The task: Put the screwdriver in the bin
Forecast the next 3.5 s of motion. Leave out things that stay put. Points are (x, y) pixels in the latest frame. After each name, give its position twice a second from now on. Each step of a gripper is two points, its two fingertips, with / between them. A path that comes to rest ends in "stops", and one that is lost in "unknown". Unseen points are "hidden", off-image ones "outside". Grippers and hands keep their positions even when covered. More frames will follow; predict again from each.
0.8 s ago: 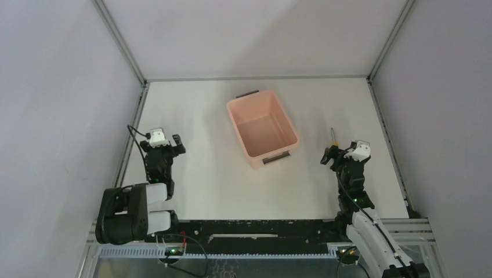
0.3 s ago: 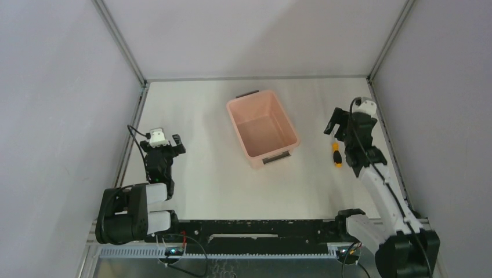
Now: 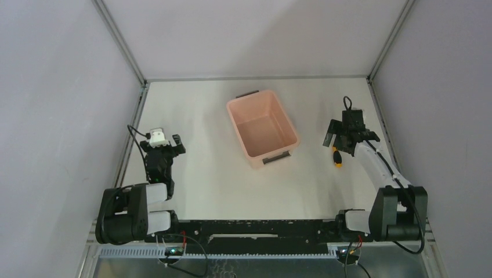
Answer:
yellow and black screwdriver: (336, 150) (336, 150) (341, 131) (324, 126) (292, 130) (263, 135) stops
right gripper: (325, 145)/(351, 149) (325, 156)/(350, 160) (334, 141)/(346, 143) (320, 137)/(326, 138) (289, 141)/(296, 140) (261, 145)/(268, 143) (253, 145)/(276, 142) (260, 115)/(295, 113)

